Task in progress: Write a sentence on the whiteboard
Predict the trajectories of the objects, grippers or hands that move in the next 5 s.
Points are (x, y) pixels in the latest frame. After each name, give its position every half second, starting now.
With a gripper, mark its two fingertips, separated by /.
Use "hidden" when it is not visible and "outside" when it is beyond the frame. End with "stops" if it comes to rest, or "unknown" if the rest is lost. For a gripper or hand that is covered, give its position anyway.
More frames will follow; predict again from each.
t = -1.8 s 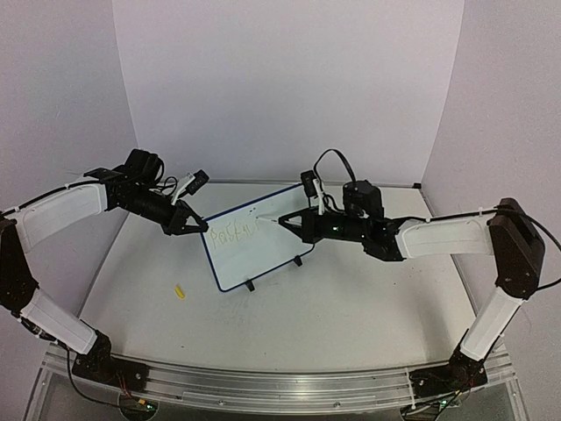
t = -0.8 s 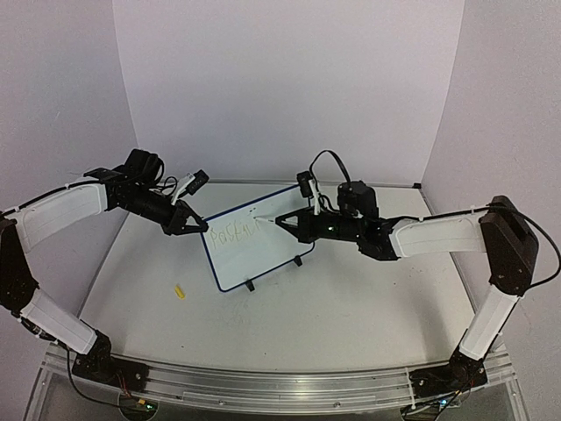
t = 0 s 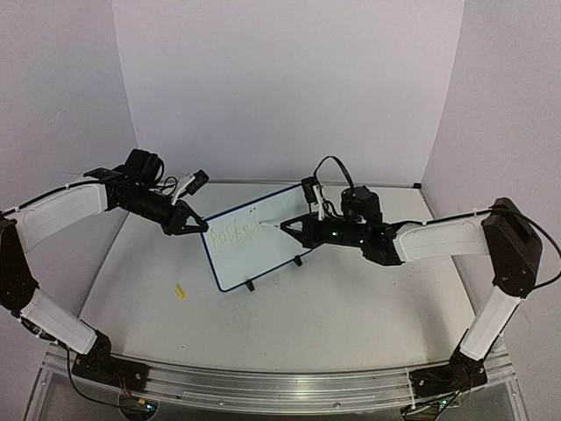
white marker: (279, 226) (279, 224) (282, 221) (285, 216) (281, 217) (280, 221) (281, 227) (284, 226) (286, 220) stops
right gripper: (280, 224)/(280, 228) (280, 222)/(280, 226) (283, 218)/(282, 223) (286, 214)/(286, 218) (282, 216)/(282, 220) (280, 219)/(280, 224) (281, 225)/(281, 229) (285, 224)/(284, 228) (287, 218)/(286, 222) stops

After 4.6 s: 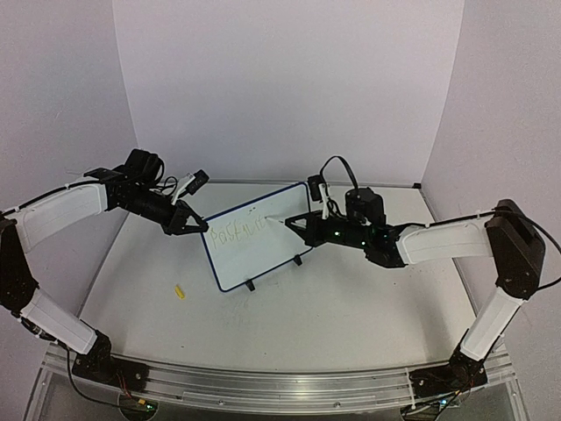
white marker: (284, 222) (283, 219) (284, 221) (285, 224) (288, 226) (289, 221) (288, 216) (287, 220) (285, 230) (285, 237) (287, 236)
right gripper: (285, 220)/(285, 225) (284, 217)/(284, 221) (285, 219)/(284, 224) (286, 222)/(286, 226) (289, 224)/(289, 228) (290, 219)/(289, 223) (289, 214)/(288, 218) (288, 217)/(287, 222) (286, 228)/(286, 232) (285, 234)/(285, 238) (288, 233)/(287, 238)

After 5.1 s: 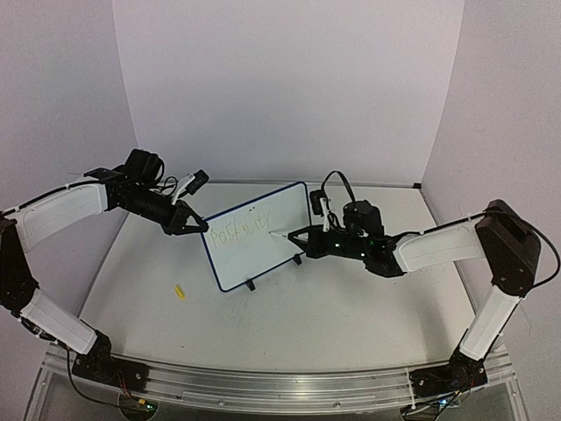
white marker: (288, 236) (303, 218) (305, 212) (303, 212) (302, 216) (304, 221) (304, 216) (302, 209) stops
right gripper: (288, 233)/(288, 238) (305, 217)/(304, 221) (306, 210)/(305, 214) (304, 210)/(303, 214) (303, 214)/(302, 218) (305, 218)/(305, 223) (305, 213)/(304, 217) (303, 206)/(302, 211) (301, 206)/(301, 210) (304, 205)/(304, 210) (306, 207)/(305, 211)

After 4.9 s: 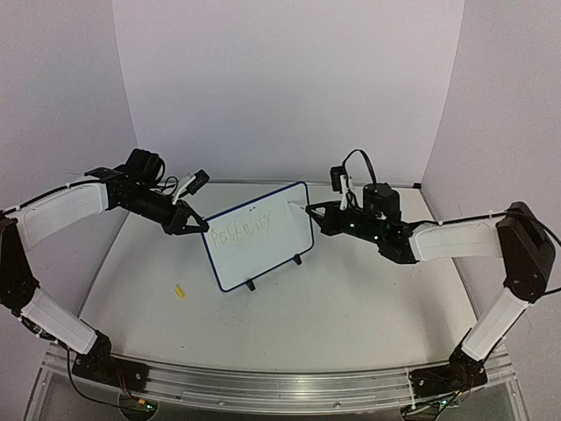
white marker: (305, 209) (304, 212) (304, 216) (305, 220) (305, 214) (306, 209) (305, 207) (308, 206) (308, 210) (309, 217) (311, 219)
right gripper: (306, 206)/(305, 210) (304, 210)/(304, 214) (305, 213)/(304, 218) (305, 217)/(304, 222) (306, 212)/(305, 216) (306, 207)/(305, 211) (305, 204)/(305, 209) (308, 204)/(308, 208) (308, 208)/(308, 213) (310, 214)/(309, 219) (311, 216)/(310, 221)

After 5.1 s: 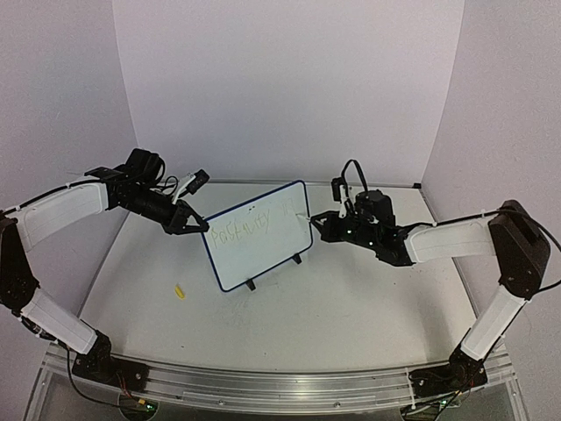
white marker: (311, 219) (287, 238) (262, 257) (251, 265) (248, 267) (246, 269) (246, 269) (247, 260) (247, 261) (249, 268) (253, 264)
right gripper: (311, 217)/(310, 221) (287, 235)/(287, 240) (262, 254)/(263, 258) (251, 263)/(252, 267) (248, 264)/(249, 269) (245, 266)/(246, 271) (245, 267)/(245, 271) (246, 257)/(246, 261) (246, 258)/(247, 262) (248, 266)/(248, 270) (252, 262)/(252, 266)

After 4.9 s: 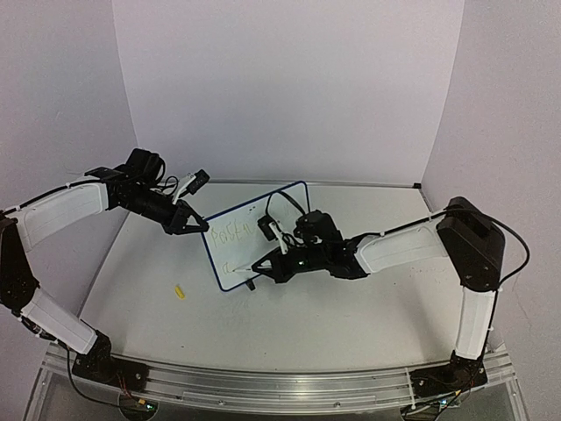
white marker: (252, 268) (255, 249) (252, 254) (253, 260) (254, 267) (258, 268) (262, 266) (265, 253) (265, 253) (260, 259) (259, 261)
right gripper: (252, 266)/(252, 270) (255, 247)/(255, 251) (252, 251)/(253, 256) (253, 258)/(253, 262) (254, 264)/(254, 268) (257, 266)/(258, 270) (261, 264)/(262, 268) (265, 251)/(265, 255) (265, 250)/(265, 254) (260, 255)/(260, 259) (259, 258)/(259, 263)

